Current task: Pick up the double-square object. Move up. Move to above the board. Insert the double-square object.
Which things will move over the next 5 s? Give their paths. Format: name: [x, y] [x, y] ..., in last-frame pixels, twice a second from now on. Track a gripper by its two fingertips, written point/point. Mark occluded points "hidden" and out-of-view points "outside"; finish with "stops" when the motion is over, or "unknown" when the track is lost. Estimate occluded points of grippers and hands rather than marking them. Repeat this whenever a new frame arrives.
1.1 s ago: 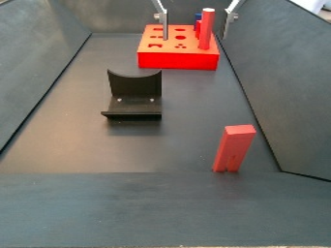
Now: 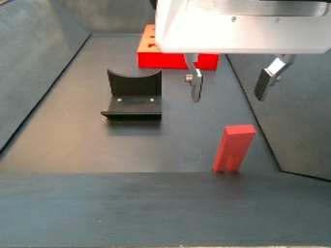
red slotted double-square block: [234, 148] [234, 148] [234, 148] [235, 148] [238, 147] [240, 146] [245, 130] [248, 104] [250, 65] [256, 27] [264, 0]
gripper: [199, 98]/[254, 97] [200, 107]/[254, 105] [201, 121]/[254, 118] [206, 139]/[258, 134] [227, 134]/[250, 132] [231, 134]/[255, 131] [237, 117]/[261, 114] [236, 89]/[264, 88] [235, 47]/[268, 48] outside outside

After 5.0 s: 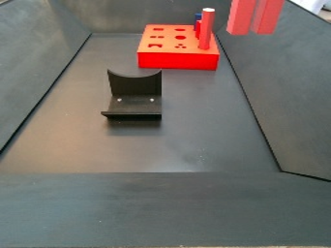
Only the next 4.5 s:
red slotted double-square block: [264, 0] hidden hidden hidden hidden hidden [163, 0] [152, 8] [155, 18] [158, 22]
gripper: outside outside outside outside outside outside outside outside [148, 5]/[160, 7] [152, 10]/[164, 11]

